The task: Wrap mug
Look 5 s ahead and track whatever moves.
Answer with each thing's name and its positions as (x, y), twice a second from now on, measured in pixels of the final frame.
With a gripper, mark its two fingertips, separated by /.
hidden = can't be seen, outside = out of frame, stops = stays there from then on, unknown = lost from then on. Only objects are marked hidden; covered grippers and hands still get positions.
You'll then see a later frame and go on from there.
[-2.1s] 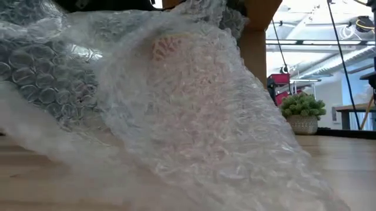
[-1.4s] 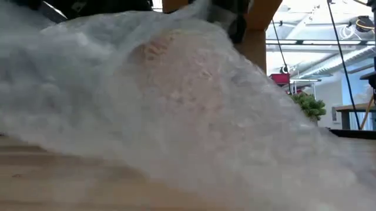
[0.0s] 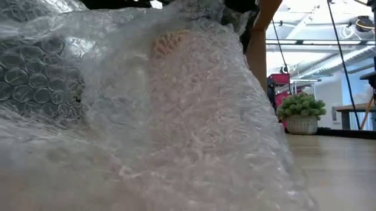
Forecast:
clear bubble wrap sheet: (147, 111) (158, 111) (170, 111) (181, 110) (206, 109) (227, 110) (219, 106) (230, 105) (242, 104) (250, 101) (257, 95)
left gripper: (83, 94)/(75, 98) (102, 72)/(94, 77) (121, 50)/(113, 55) (140, 28)/(132, 34) (170, 24)/(163, 30) (197, 37)/(190, 44) (217, 32)/(210, 38) (224, 30)/(217, 37) (230, 28)/(223, 35) (230, 33)/(223, 40) (226, 39)/(220, 46)
right gripper: (211, 54)/(222, 56) (212, 53)/(223, 55) (213, 51)/(224, 54) (214, 50)/(225, 52) (216, 40)/(227, 43) (217, 49)/(228, 52) (216, 48)/(227, 50) (216, 48)/(227, 50) (216, 48)/(227, 50) (219, 46)/(230, 49) (230, 38)/(247, 40)

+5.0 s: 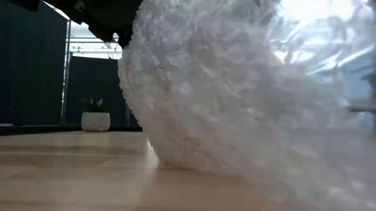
white mug with red leaf pattern: (193, 97) (194, 97) (197, 98) (197, 98) (198, 95) (198, 93) (199, 91) stops
clear bubble wrap sheet: (257, 95) (259, 94) (262, 91) (262, 91) (260, 89) (259, 86) (259, 85) (259, 85) (260, 85) (258, 83) (255, 80)
left gripper: (226, 39)/(220, 46) (224, 40)/(216, 48) (211, 44)/(197, 57) (195, 30)/(172, 60) (188, 17)/(165, 42) (180, 5)/(159, 25) (183, 4)/(163, 22) (193, 11)/(173, 28) (203, 18)/(184, 35) (206, 24)/(191, 38) (206, 29)/(196, 38)
right gripper: (230, 38)/(247, 40) (235, 23)/(257, 26) outside outside outside outside outside outside (314, 38)/(350, 50) (300, 31)/(329, 41) (276, 20)/(294, 26)

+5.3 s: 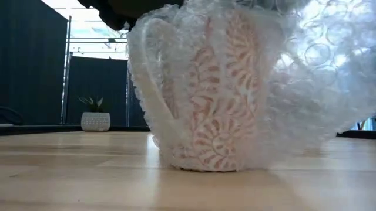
white mug with red leaf pattern: (201, 90) (208, 89) (216, 89) (228, 90) (227, 90) (224, 89) (224, 89) (226, 88) (227, 88) (238, 97) (252, 108)
clear bubble wrap sheet: (254, 79) (256, 79) (260, 79) (268, 80) (267, 80) (263, 80) (263, 80) (264, 80) (264, 80) (261, 81) (257, 83)
left gripper: (206, 32)/(199, 39) (211, 31)/(204, 38) (217, 31)/(210, 38) (228, 36)/(221, 43) (228, 36)/(221, 43) (220, 26)/(197, 52) (210, 28)/(184, 60) (214, 43)/(193, 66) (214, 51)/(204, 62) (210, 56)/(201, 65) (204, 59)/(196, 69)

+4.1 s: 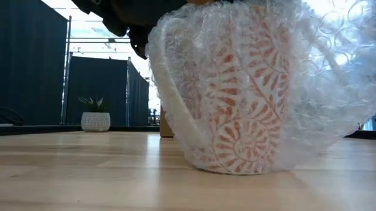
white mug with red leaf pattern: (227, 88) (241, 99) (255, 110) (258, 110) (260, 110) (253, 104) (232, 91) (218, 81) (238, 81) (252, 81) (257, 83)
clear bubble wrap sheet: (264, 80) (260, 81) (256, 83) (259, 84) (262, 85) (262, 84) (257, 80) (256, 78) (273, 80) (283, 82) (283, 83)
left gripper: (214, 53)/(206, 61) (209, 56)/(200, 66) (203, 60)/(195, 70) (205, 60)/(197, 70) (207, 60)/(199, 70) (204, 53)/(196, 63) (199, 35)/(190, 45) (197, 22)/(189, 32) (214, 29)/(204, 39) (225, 36)/(215, 46) (227, 44)/(218, 54)
right gripper: outside outside outside outside outside (322, 68)/(350, 83) (305, 92)/(328, 109) (291, 111)/(311, 129) outside outside outside

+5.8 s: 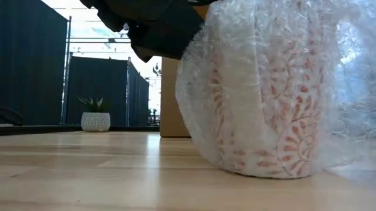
white mug with red leaf pattern: (266, 84) (273, 84) (273, 87) (273, 87) (273, 87) (271, 88) (268, 89) (270, 90) (272, 90) stops
left gripper: (230, 56)/(223, 66) (236, 52)/(229, 61) (234, 59)/(227, 68) (234, 59)/(227, 68) (234, 59)/(227, 68) (234, 58)/(227, 68) (234, 58)/(227, 67) (235, 58)/(228, 68) stops

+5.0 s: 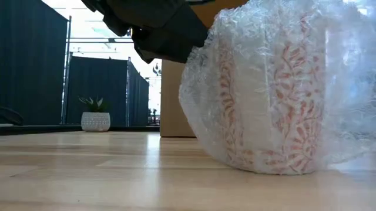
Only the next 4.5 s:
white mug with red leaf pattern: (274, 90) (265, 90) (263, 90) (267, 91) (268, 91) (271, 91) (271, 91) hidden hidden hidden
clear bubble wrap sheet: (284, 86) (280, 87) (280, 87) (282, 87) (283, 87) (292, 88) (297, 88) hidden hidden hidden
left gripper: (237, 60)/(230, 69) (229, 59)/(222, 68) (227, 60)/(220, 70) (228, 63)/(221, 73) (229, 64)/(222, 74) (206, 34)/(199, 41) outside outside outside outside
right gripper: outside (285, 32)/(297, 34) outside outside (266, 12)/(304, 35) (262, 42)/(291, 73) (270, 62)/(293, 96) outside outside outside

